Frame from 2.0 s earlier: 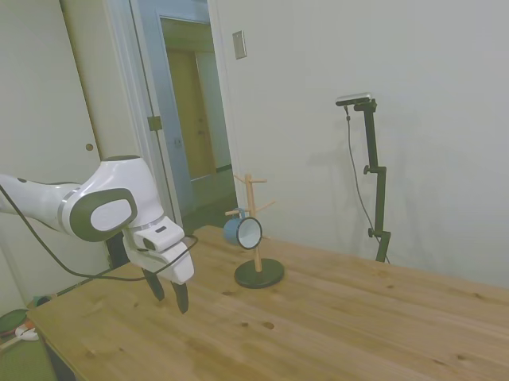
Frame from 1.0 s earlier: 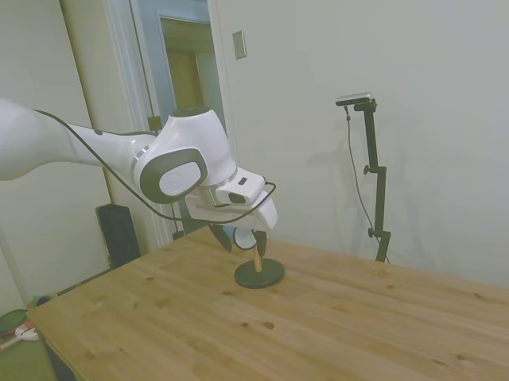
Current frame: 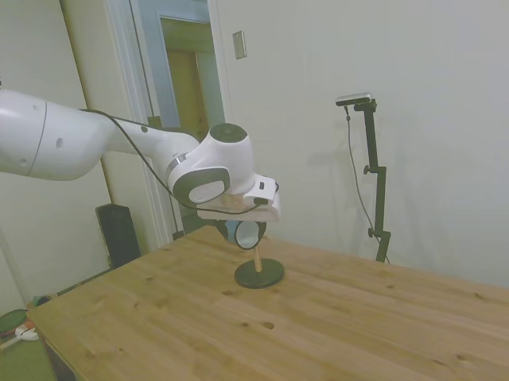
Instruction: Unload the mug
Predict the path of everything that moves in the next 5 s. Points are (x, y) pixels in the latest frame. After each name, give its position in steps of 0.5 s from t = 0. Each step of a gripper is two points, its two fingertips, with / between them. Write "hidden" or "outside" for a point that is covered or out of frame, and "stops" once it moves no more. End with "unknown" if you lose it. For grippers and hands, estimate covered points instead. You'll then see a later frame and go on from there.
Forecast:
blue enamel mug: (243, 232) (243, 232) (243, 232) (243, 232) (242, 233) (243, 232) (244, 231) (245, 229) (242, 225) (235, 225) (228, 224)
gripper: (260, 239)/(230, 237) (249, 237)/(221, 235) (245, 242)/(217, 241) (243, 240)/(219, 239) (239, 238)/(225, 237) (233, 238)/(230, 238) (231, 237)/(231, 237) (231, 229)/(231, 229) (229, 223)/(229, 223) (222, 224)/(222, 224) (213, 222)/(213, 222)

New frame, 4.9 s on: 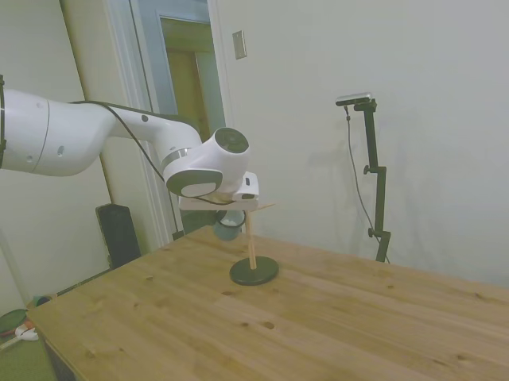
blue enamel mug: (229, 225) (224, 222) (215, 222) (207, 221) (202, 225) (198, 231) (199, 236) (201, 235) (190, 235) (195, 246) (252, 264)
wooden mug tree with dark base: (250, 233) (245, 233) (244, 233) (243, 233) (241, 234) (239, 235) (231, 239) stops
gripper: (215, 222)/(215, 222) (209, 220)/(209, 220) (201, 223)/(201, 223) (193, 221)/(193, 221) (188, 224)/(188, 224) (182, 230)/(182, 230) (184, 235)/(184, 235) (188, 232)/(188, 232) (175, 234)/(175, 234) (176, 244)/(176, 244) (233, 260)/(233, 260)

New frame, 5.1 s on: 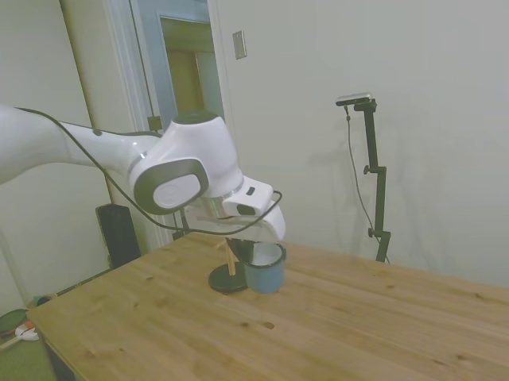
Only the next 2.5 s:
blue enamel mug: (266, 268) (283, 293) (301, 318) (305, 324) stops
gripper: (244, 262)/(244, 262) (280, 300)/(280, 300) (287, 315)/(287, 315) (288, 314)/(288, 314) (288, 307)/(287, 307) (243, 264)/(219, 259)

